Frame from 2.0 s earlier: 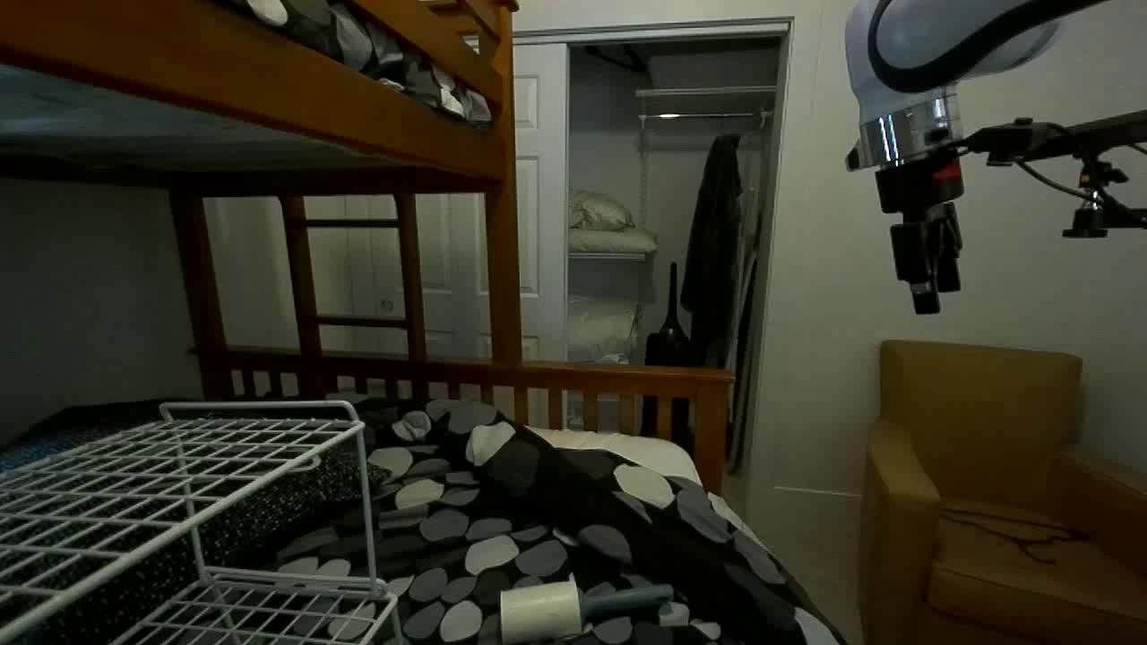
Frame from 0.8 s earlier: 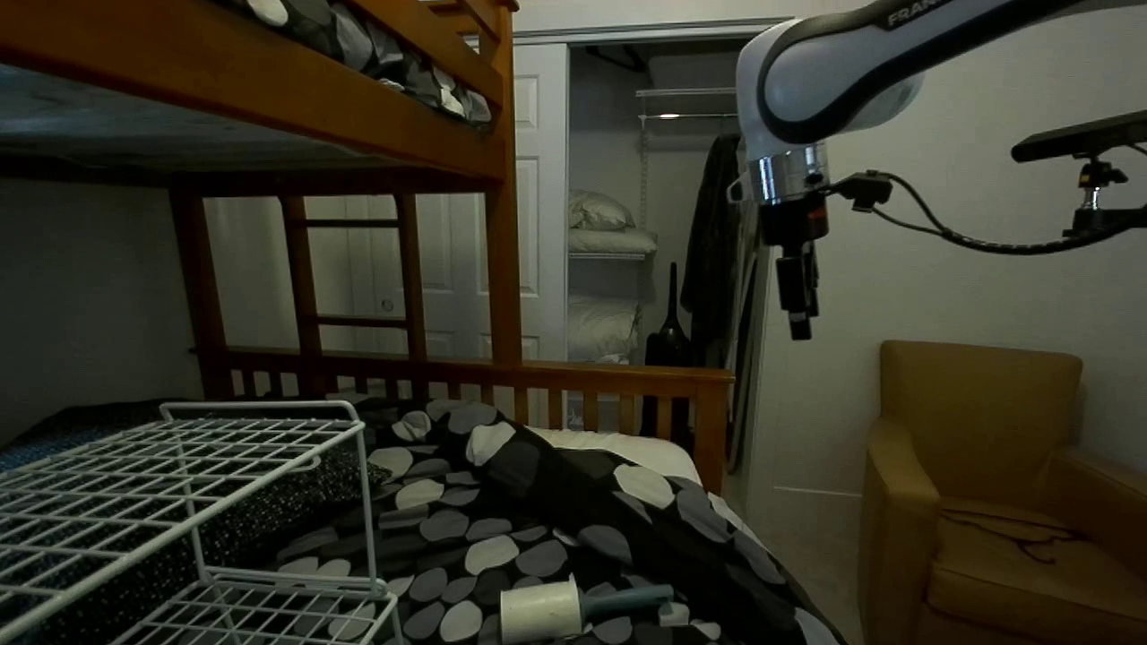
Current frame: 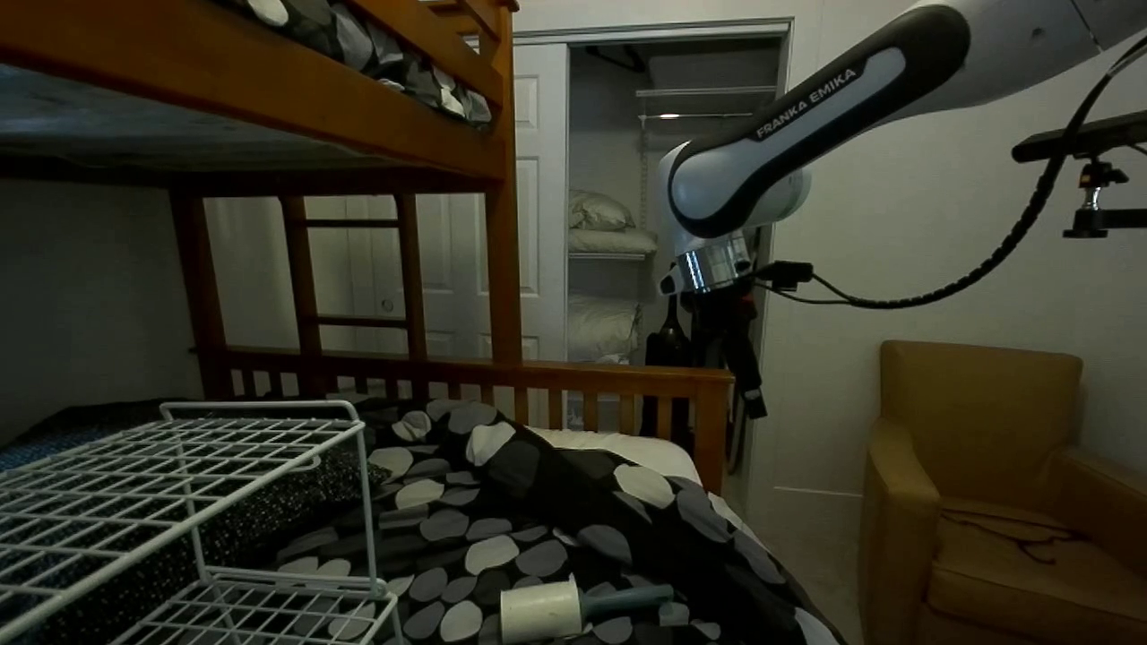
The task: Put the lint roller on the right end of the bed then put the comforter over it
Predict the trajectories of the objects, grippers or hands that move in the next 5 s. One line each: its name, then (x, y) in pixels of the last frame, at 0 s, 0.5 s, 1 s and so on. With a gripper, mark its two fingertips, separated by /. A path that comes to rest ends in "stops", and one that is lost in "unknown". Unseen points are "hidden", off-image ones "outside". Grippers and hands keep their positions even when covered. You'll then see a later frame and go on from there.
white lint roller with teal handle: (581, 607) (581, 607) (581, 607) (581, 607) (581, 607) (581, 607) (580, 606) (577, 592) (570, 519) (566, 491) (586, 457)
gripper: (751, 398)/(760, 416) (732, 403)/(741, 422) (644, 463)/(652, 494) (601, 512)/(610, 547) (594, 514)/(603, 549) (570, 542)/(577, 585) (556, 576)/(561, 618) (554, 570)/(557, 600) (546, 498)/(548, 524) (546, 470)/(548, 496) (563, 438)/(561, 461)

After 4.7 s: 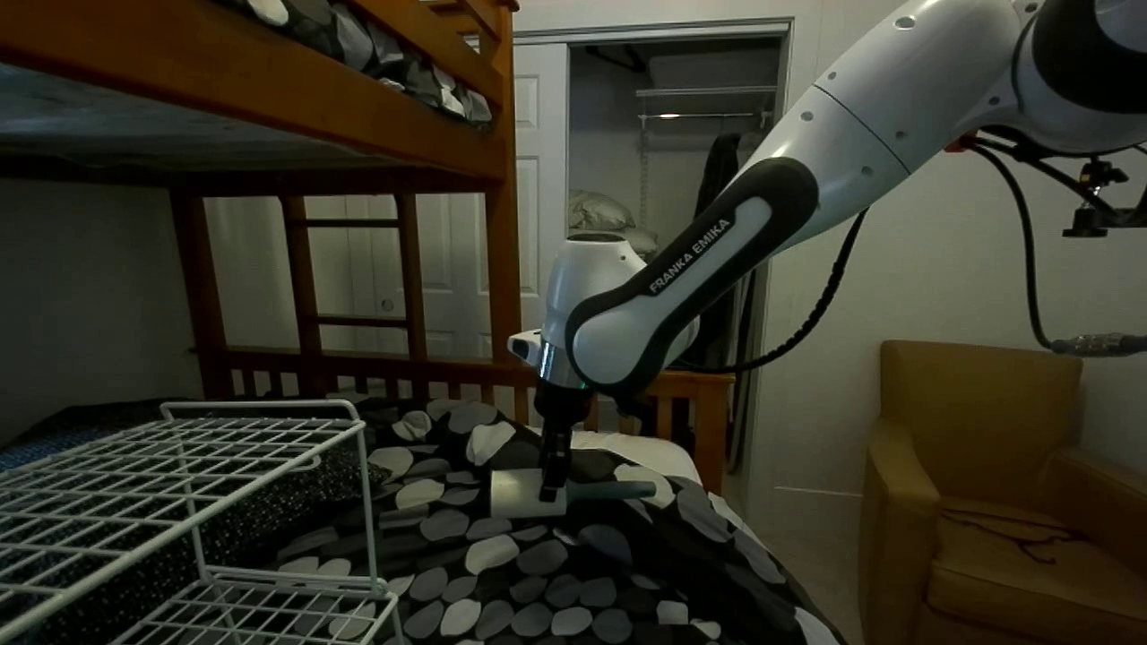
white lint roller with teal handle: (566, 493) (603, 426) (628, 410) (652, 399) (652, 401) (648, 411) (641, 429) (633, 445) (634, 460) stops
gripper: (547, 471)/(548, 497) (587, 405)/(583, 426) (631, 384)/(625, 402) (646, 380)/(638, 396) (642, 383)/(634, 399) (641, 394)/(635, 409) (632, 417)/(626, 433) (624, 427)/(617, 442) (621, 421)/(608, 442) (617, 410)/(601, 428) (631, 430)/(606, 444)

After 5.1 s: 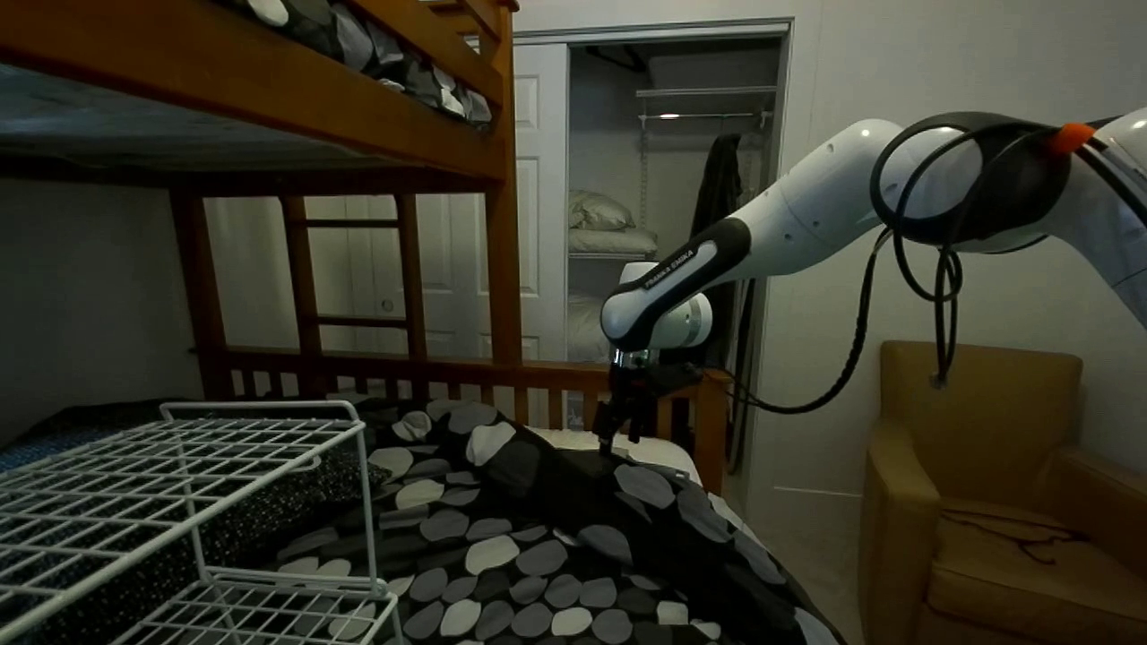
black comforter with gray and white spots: (470, 532) (470, 532) (470, 532) (470, 532) (470, 532) (473, 529) (482, 521) (482, 521) (494, 513) (498, 508) (488, 510)
gripper: (634, 442)/(608, 456) (633, 455)/(606, 469) (634, 494)/(602, 509) (630, 514)/(614, 523) (613, 514)/(612, 515) (628, 461)/(627, 462) (654, 409)/(653, 410) (654, 410)/(653, 410) (674, 366)/(672, 367) (680, 356)/(679, 357) (677, 356)/(676, 357)

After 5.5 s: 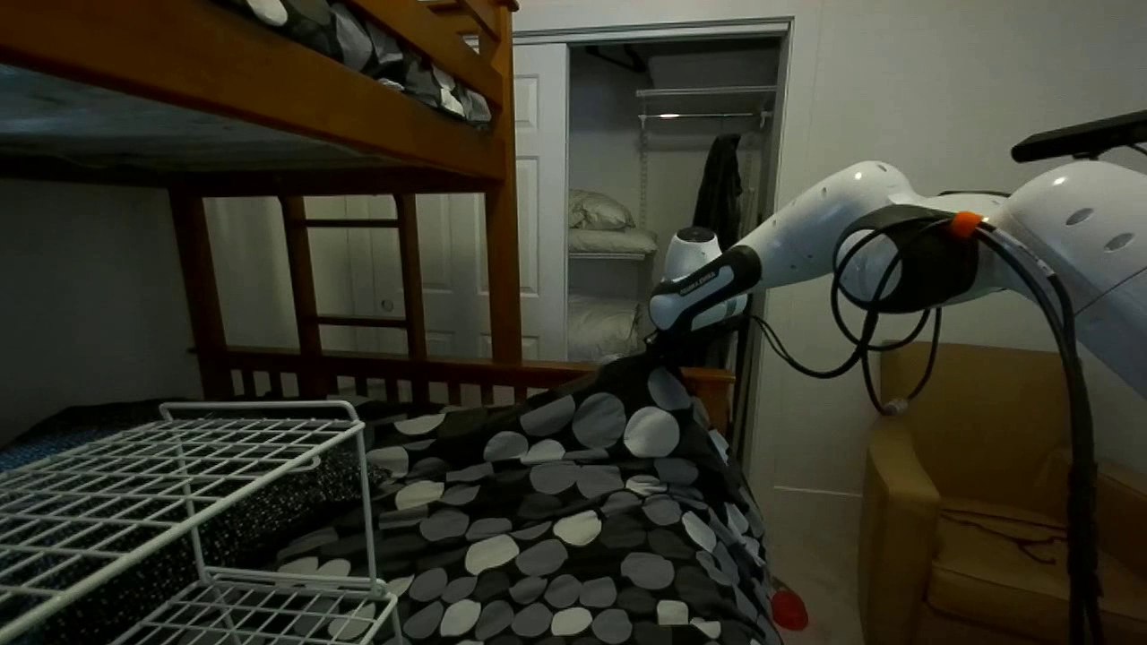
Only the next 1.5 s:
gripper: (668, 361)/(664, 362) (673, 350)/(651, 357) (681, 334)/(648, 343) (686, 333)/(649, 342)

